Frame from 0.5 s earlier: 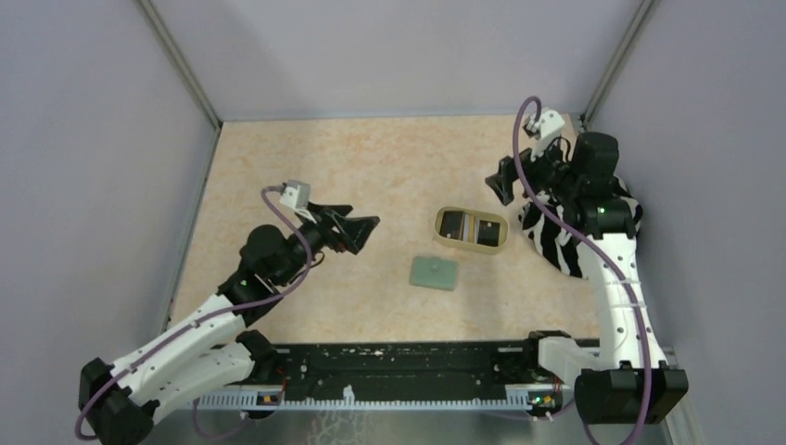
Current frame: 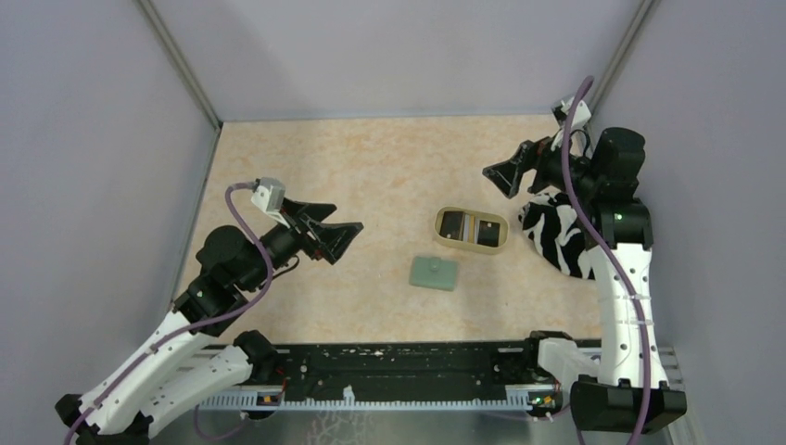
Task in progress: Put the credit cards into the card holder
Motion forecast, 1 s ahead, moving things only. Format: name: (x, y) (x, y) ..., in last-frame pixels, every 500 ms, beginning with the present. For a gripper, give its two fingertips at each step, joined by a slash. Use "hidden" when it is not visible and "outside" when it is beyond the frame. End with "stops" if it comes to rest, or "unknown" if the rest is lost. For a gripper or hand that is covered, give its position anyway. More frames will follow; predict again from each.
robot's right gripper: (486, 167)/(515, 154) (493, 161)/(523, 151) (498, 156)/(527, 147)

